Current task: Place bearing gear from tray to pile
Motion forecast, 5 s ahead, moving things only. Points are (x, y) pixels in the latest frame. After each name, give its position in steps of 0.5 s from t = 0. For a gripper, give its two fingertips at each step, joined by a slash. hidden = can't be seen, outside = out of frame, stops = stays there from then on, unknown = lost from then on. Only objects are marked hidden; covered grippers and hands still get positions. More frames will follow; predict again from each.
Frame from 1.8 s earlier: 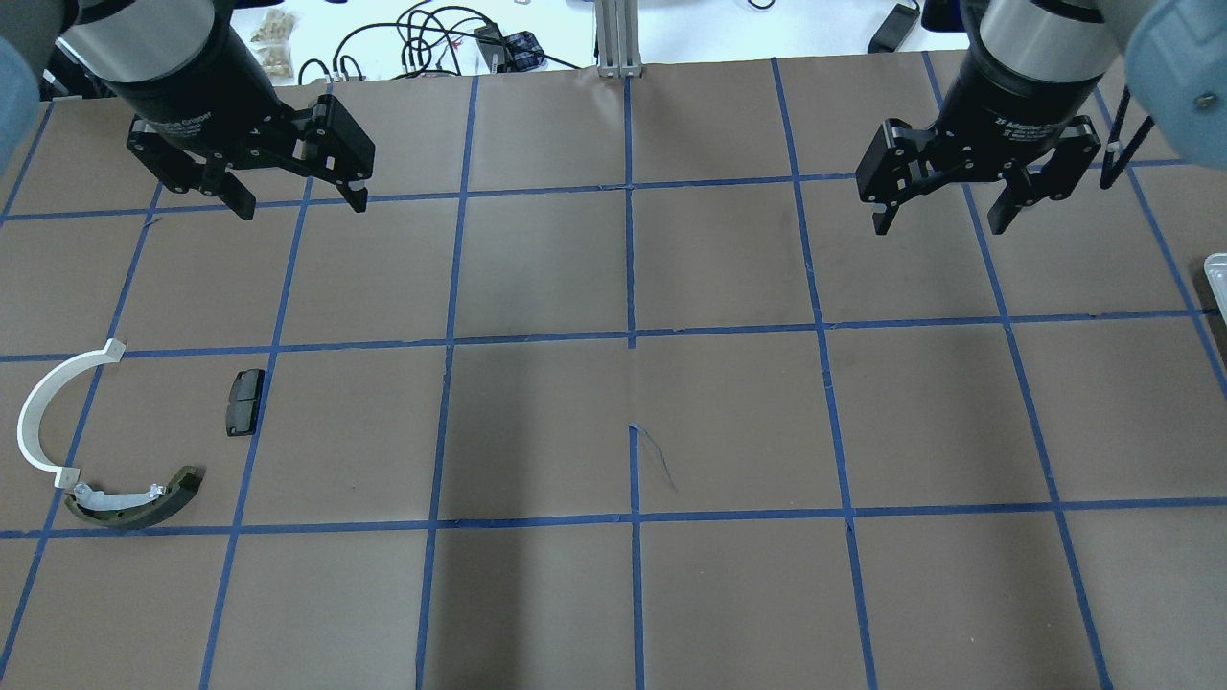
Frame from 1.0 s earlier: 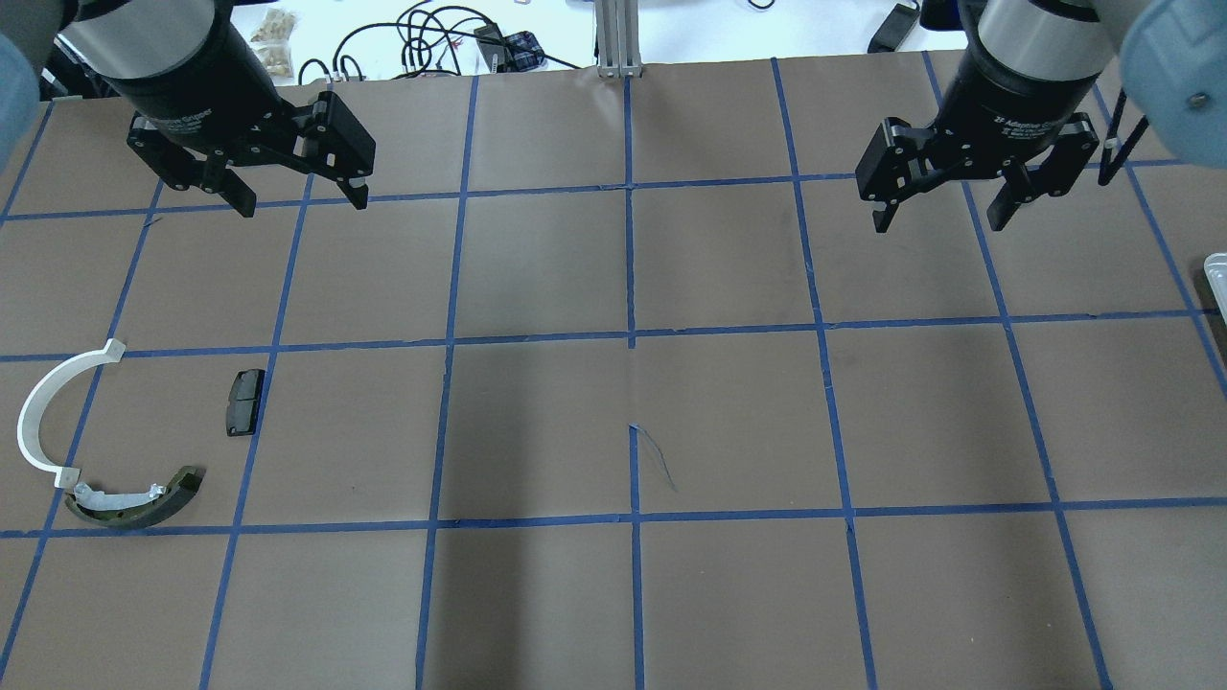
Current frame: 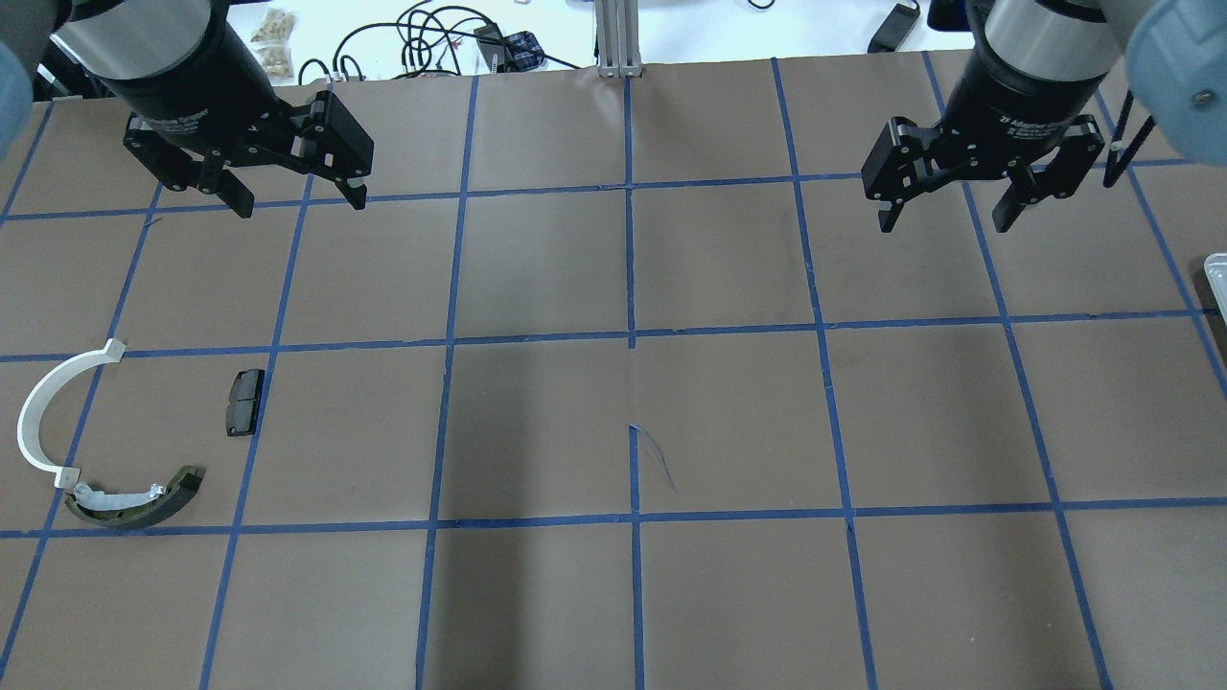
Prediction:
robot's right gripper: (888, 223)/(995, 223) (955, 214)/(1064, 221) (1141, 214)/outside outside outside outside outside outside outside outside outside

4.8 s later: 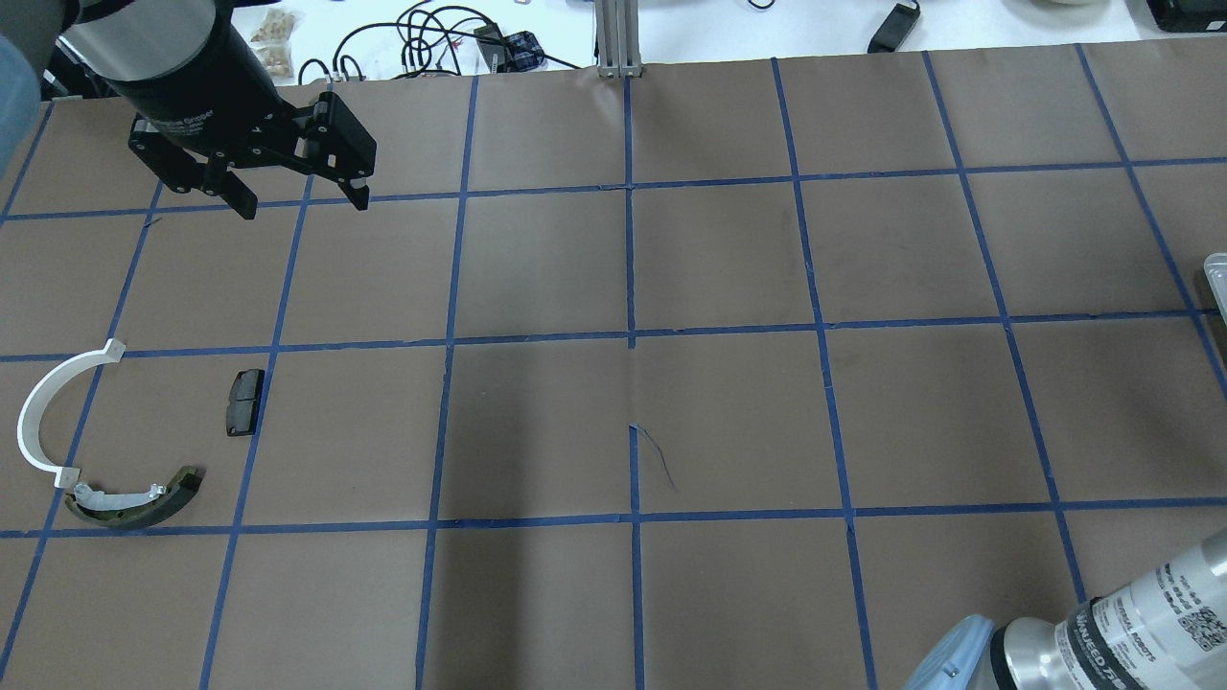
small black bearing gear: hidden hidden hidden hidden hidden hidden (840, 234) (741, 276) (662, 336) (613, 382) (612, 383)
robot's right gripper: outside outside outside outside outside (1079, 239)/(1098, 242) (868, 227)/(888, 232) (717, 283)/(735, 290) (643, 345)/(659, 352) (610, 371)/(631, 378) (631, 299)/(697, 319)

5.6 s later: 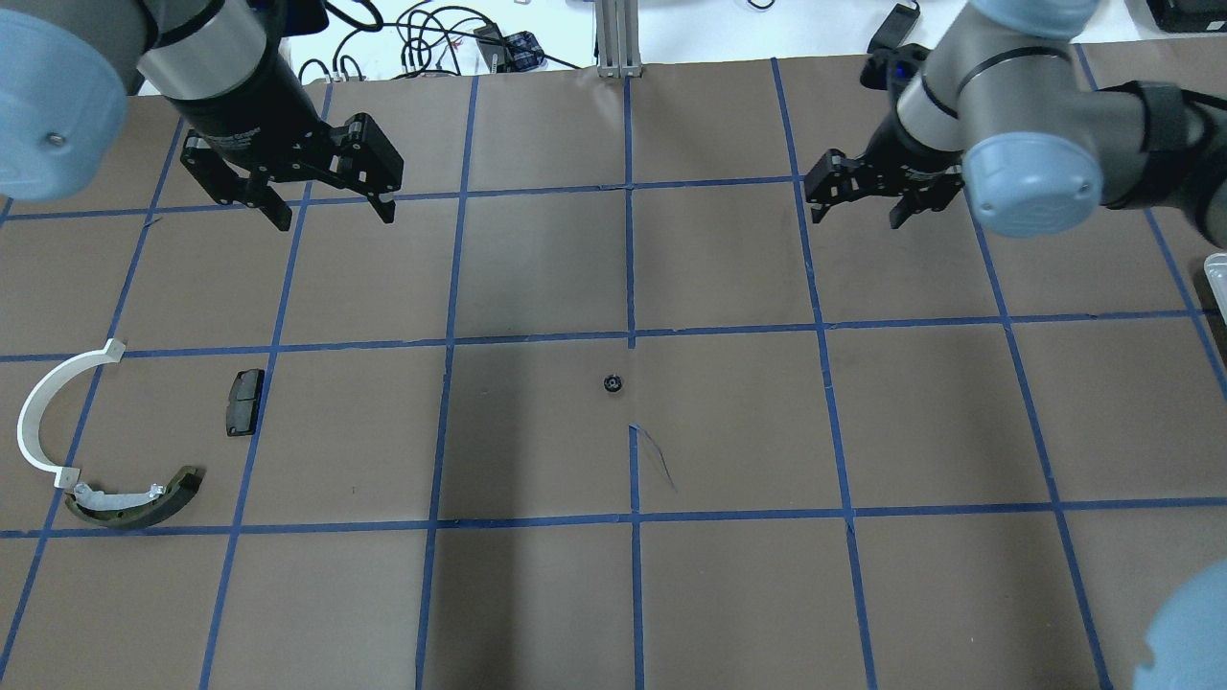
robot's left gripper: (291, 221)/(386, 213) (373, 275)/(455, 262) (475, 331)/(548, 317) (514, 370)/(585, 354) (541, 384)/(609, 367) (558, 390)/(625, 375) (562, 396)/(628, 382) (572, 390)/(625, 378) (589, 387)/(610, 383) (584, 376)/(601, 373) (515, 332)/(533, 329)
robot's right gripper: (812, 214)/(885, 220) (1000, 220)/(1070, 213) (1172, 265)/outside outside outside outside outside outside outside outside outside

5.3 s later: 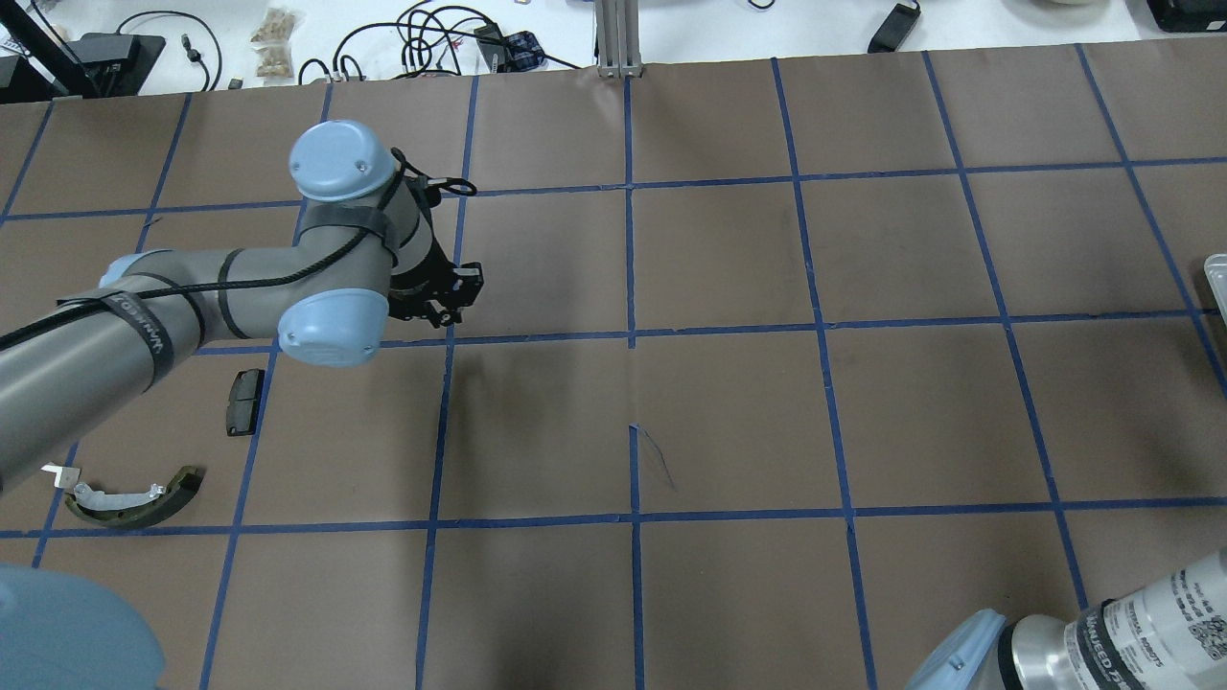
small black bearing gear: (445, 318) (339, 330) (196, 357) (169, 379) (176, 389) stops
small black bearing gear: hidden hidden hidden hidden hidden hidden hidden hidden (1003, 278) (933, 283) (799, 312)
robot's left gripper: (439, 320)/(456, 316) (307, 326)/(325, 324) (191, 356)/(208, 356) (158, 375)/(175, 376) (133, 369)/(185, 372) (135, 356)/(202, 359) (182, 305)/(256, 300) (216, 239)/(302, 228) (256, 221)/(350, 211) (267, 212)/(360, 203) (268, 212)/(361, 203)
robot's right gripper: outside outside outside outside outside outside outside (1206, 302)/(1207, 290) (1078, 275)/(1083, 265) (936, 280)/(945, 273) (797, 311)/(811, 306)

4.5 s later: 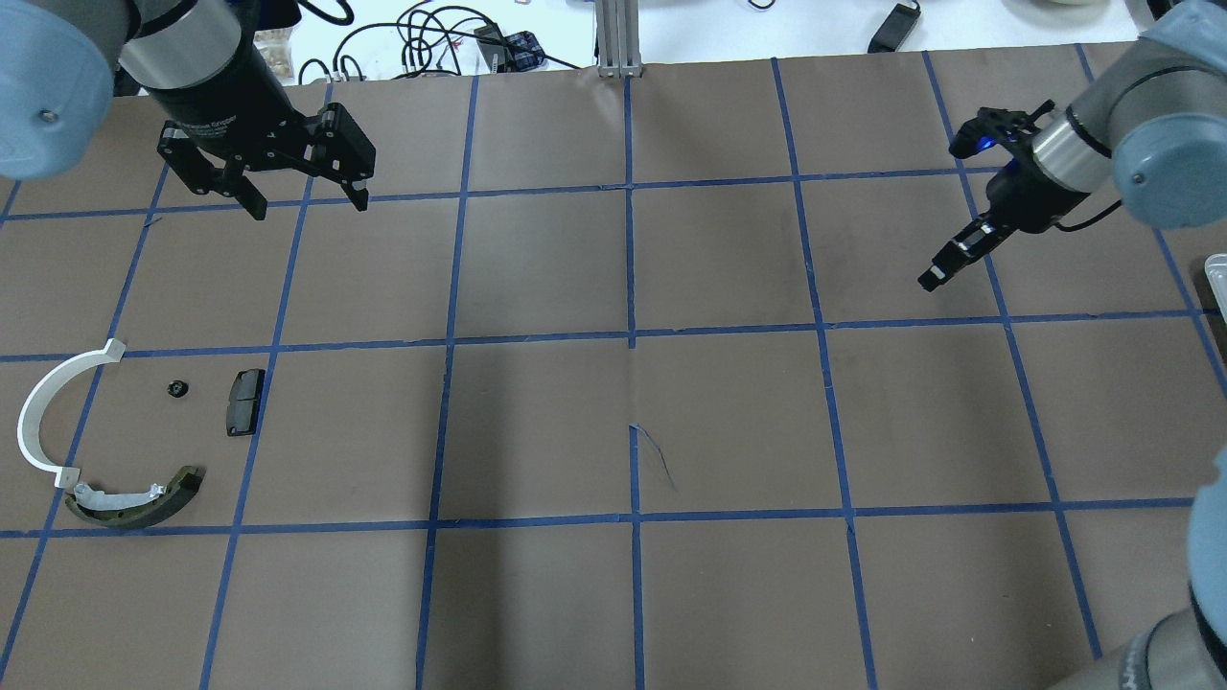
small black bearing gear: (928, 284) (795, 313) (677, 350) (612, 389) (608, 402) stops
robot's left gripper: (267, 212)/(360, 203) (268, 213)/(361, 203) (264, 212)/(358, 203) (262, 211)/(356, 203) (263, 211)/(356, 202) (283, 218)/(376, 206) (443, 292)/(527, 275) (553, 400)/(623, 380) (570, 422)/(634, 402) (576, 414)/(638, 394) (586, 410)/(633, 395)
robot's right gripper: (930, 281)/(940, 274) (793, 312)/(807, 307) (679, 347)/(695, 344) (616, 387)/(633, 383) (596, 393)/(620, 388) (618, 332)/(682, 322) (756, 269)/(834, 274) (845, 234)/(940, 247) (867, 219)/(968, 233) (887, 224)/(994, 232) (897, 215)/(1008, 224)

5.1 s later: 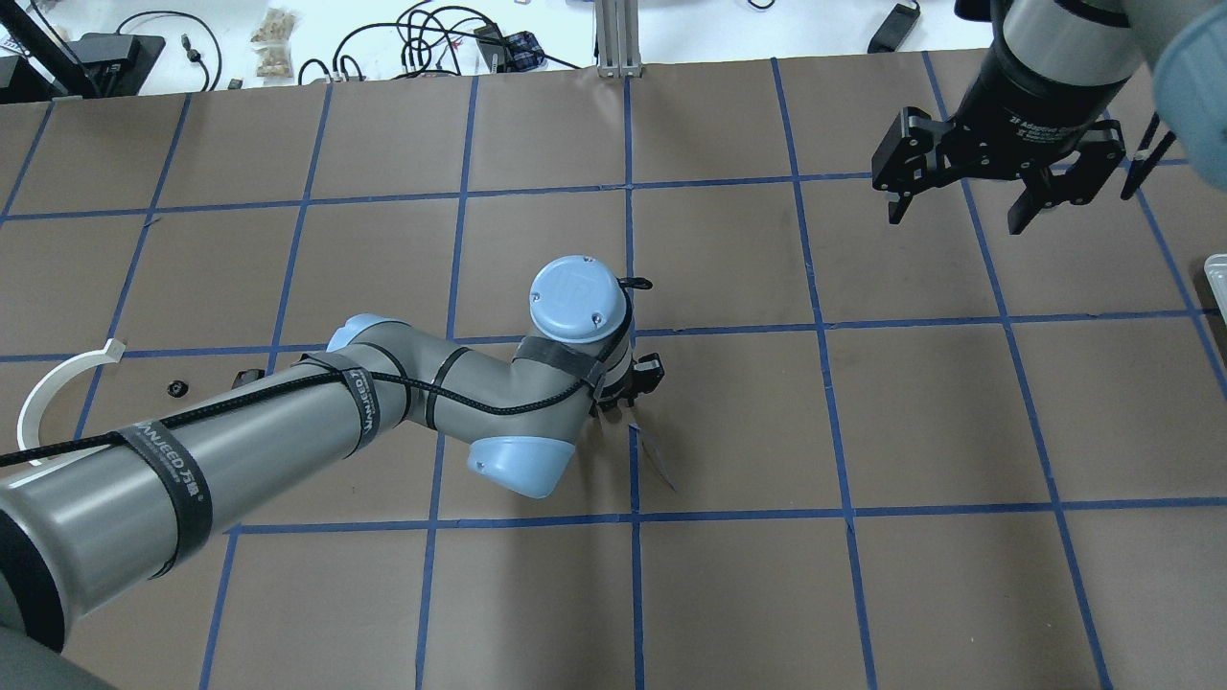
small black bearing gear: (608, 402) (608, 401) hidden hidden hidden hidden (201, 378) stops
robot's left gripper: (589, 409)/(629, 397) (597, 395)/(617, 389) (520, 355)/(539, 346) (366, 341)/(386, 336) (223, 370)/(243, 369) (178, 387)/(198, 386) (140, 362)/(200, 360) (147, 325)/(219, 325) (237, 252)/(322, 240) (299, 220)/(399, 213) (311, 246)/(414, 242)
robot's right gripper: (895, 215)/(1007, 225) (857, 218)/(964, 239) (850, 243)/(958, 262) (853, 256)/(962, 275) (863, 262)/(973, 279) (869, 255)/(979, 273) (874, 254)/(986, 270) (876, 257)/(989, 274) stops

